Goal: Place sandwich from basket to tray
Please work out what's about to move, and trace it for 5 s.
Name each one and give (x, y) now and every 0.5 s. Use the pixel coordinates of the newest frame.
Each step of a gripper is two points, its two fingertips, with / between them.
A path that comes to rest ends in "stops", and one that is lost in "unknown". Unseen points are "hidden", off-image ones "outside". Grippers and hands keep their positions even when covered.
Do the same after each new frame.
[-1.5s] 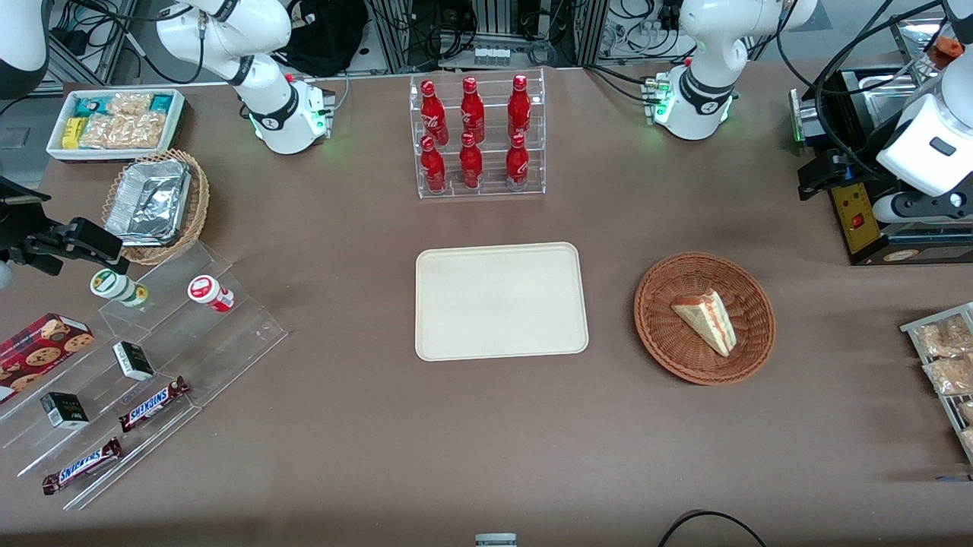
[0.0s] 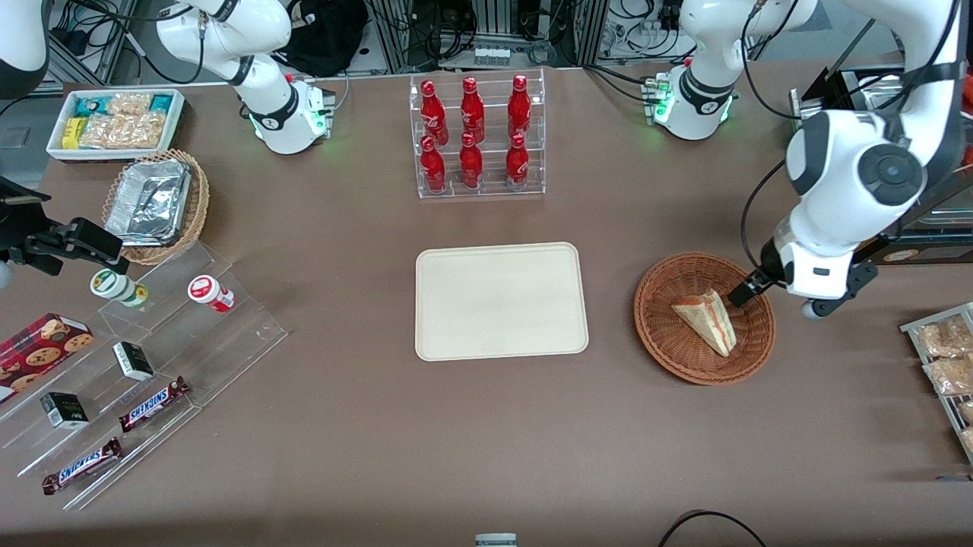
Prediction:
triangular sandwich: (707, 321) (707, 321) (707, 321) (707, 321) (711, 320) (722, 319) (671, 319) (587, 315) (527, 305) (510, 300) (508, 299)
gripper: (735, 301)/(770, 275) (708, 310)/(737, 281) (696, 320)/(724, 292) (692, 320)/(717, 296) (700, 313)/(708, 305) (729, 304)/(734, 299) (665, 297)/(671, 294) (566, 289)/(572, 287) (516, 281)/(523, 280) (502, 274)/(508, 273) (498, 282)/(514, 280)

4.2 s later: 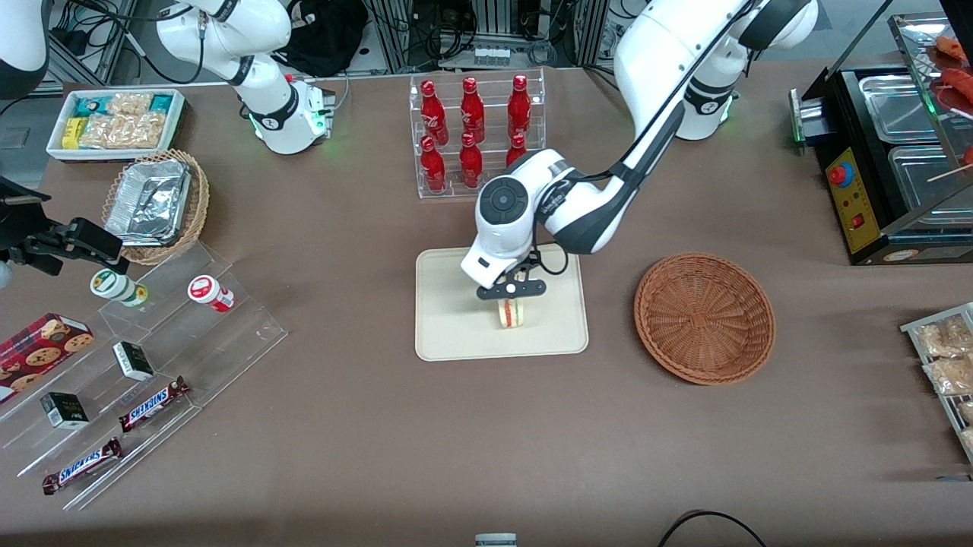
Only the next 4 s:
gripper: (506, 275)/(512, 274) (501, 277)/(508, 277) (490, 283)/(517, 281) (511, 272)/(556, 259) (610, 271)/(659, 248) (707, 250)/(762, 229) (755, 224)/(814, 213) (785, 196)/(847, 190) (797, 197)/(860, 190)

